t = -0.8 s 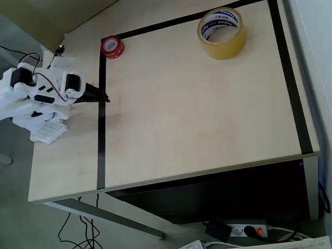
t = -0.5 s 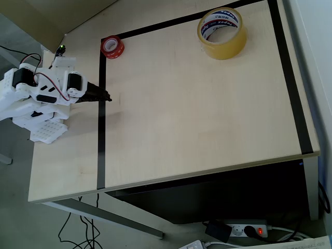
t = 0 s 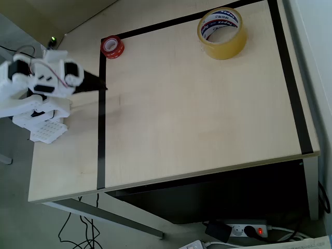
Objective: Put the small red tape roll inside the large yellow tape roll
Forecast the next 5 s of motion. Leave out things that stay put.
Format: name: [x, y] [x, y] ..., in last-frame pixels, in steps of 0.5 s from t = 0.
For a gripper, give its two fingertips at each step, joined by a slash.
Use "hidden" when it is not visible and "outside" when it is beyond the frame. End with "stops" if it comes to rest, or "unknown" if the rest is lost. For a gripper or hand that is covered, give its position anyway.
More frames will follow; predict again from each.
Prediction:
small red tape roll: [113, 47] [113, 47] [113, 47] [113, 47] [113, 47] [115, 50] [129, 31] hidden hidden hidden [206, 28]
gripper: [106, 85]/[106, 85] [101, 61]/[109, 43] [97, 67]/[106, 50] [94, 68]/[102, 52] [101, 63]/[109, 47] [112, 61]/[113, 57] [127, 51]/[128, 46] outside [173, 5]/outside [192, 32]/[194, 26] [200, 43]/[206, 31]

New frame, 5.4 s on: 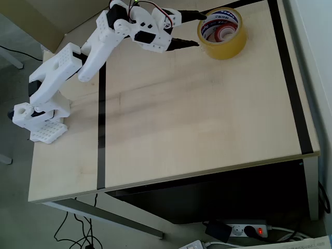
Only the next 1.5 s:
gripper: [198, 42]/[207, 21] [161, 47]/[162, 45] [113, 38]/[113, 38] [106, 77]/[106, 77]

